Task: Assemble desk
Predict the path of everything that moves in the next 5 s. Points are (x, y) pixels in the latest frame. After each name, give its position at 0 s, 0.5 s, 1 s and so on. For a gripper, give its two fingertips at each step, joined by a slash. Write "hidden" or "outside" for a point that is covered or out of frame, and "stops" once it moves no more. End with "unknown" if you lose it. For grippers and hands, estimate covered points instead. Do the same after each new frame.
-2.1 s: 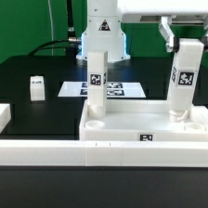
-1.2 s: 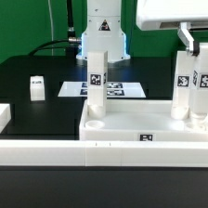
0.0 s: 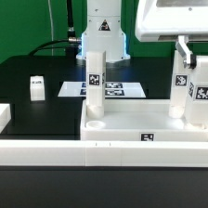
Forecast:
gripper: (195, 66)/outside (197, 68)/outside (186, 68)/outside (187, 56)/outside (185, 63)/outside (182, 64)/outside (180, 68)/outside (194, 69)/outside (193, 68)/outside (194, 68)/outside (195, 68)/outside

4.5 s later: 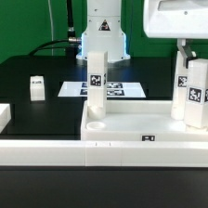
gripper: (194, 68)/outside (195, 68)/outside (182, 68)/outside (181, 70)/outside (181, 71)/outside (190, 71)/outside (191, 71)/outside (192, 72)/outside (192, 72)/(206, 74) (193, 72)/(203, 75) (186, 71)/outside

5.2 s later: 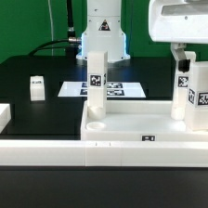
gripper: (186, 71)/outside (184, 71)/outside (182, 73)/outside (193, 72)/outside (192, 72)/outside (193, 72)/outside (196, 72)/(206, 75) (185, 72)/outside (181, 73)/outside (181, 76)/outside (180, 76)/outside

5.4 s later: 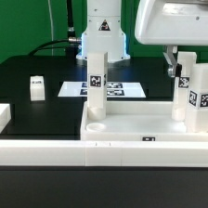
white desk leg: (201, 99) (201, 99) (199, 99) (199, 99) (197, 99) (195, 99) stops
white desk top: (144, 124) (144, 124) (142, 124) (143, 125) (142, 124) (139, 123) stops
gripper: (179, 75)/outside (183, 75)/outside (190, 76)/outside (192, 75)/outside (196, 75)/outside (194, 75)/outside (182, 74)/outside (180, 74)/outside (179, 75)/outside (183, 76)/outside (190, 75)/(206, 75)

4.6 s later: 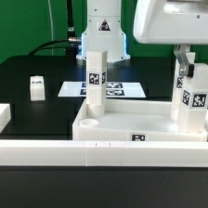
white desk leg: (195, 98) (194, 98) (189, 98) (177, 98) (182, 97) (185, 96) stops
white desk top: (138, 123) (138, 122) (136, 120) (131, 118) (131, 120) stops
white desk leg: (96, 80) (98, 79) (99, 77) (100, 74) (94, 77) (92, 78) stops
white desk leg: (182, 84) (183, 84) (184, 83) (181, 83) (177, 82) stops
gripper: (188, 76)/outside (189, 75)/outside (180, 75)/(200, 77) (163, 74)/(182, 77) (156, 59)/(197, 63) (95, 42)/(134, 43) (96, 43)/(135, 45) (34, 50)/(71, 53) (27, 52)/(65, 55) (5, 61)/(41, 64) (10, 63)/(44, 65)

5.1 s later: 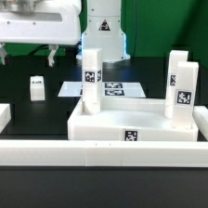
white desk leg: (37, 88) (37, 88) (37, 88) (37, 88) (37, 88) (37, 88) (37, 88) (37, 87) (34, 80) (33, 74) (32, 67)
gripper: (11, 65)/(45, 66) (19, 73)/(51, 72) (15, 77)/(45, 76) (11, 81)/(41, 80) (18, 79)/(47, 79) (18, 83)/(46, 84) (21, 88)/(49, 89) (27, 89)/(42, 90) (25, 83)/(38, 83) (25, 61)/(39, 61) (25, 53)/(40, 53)

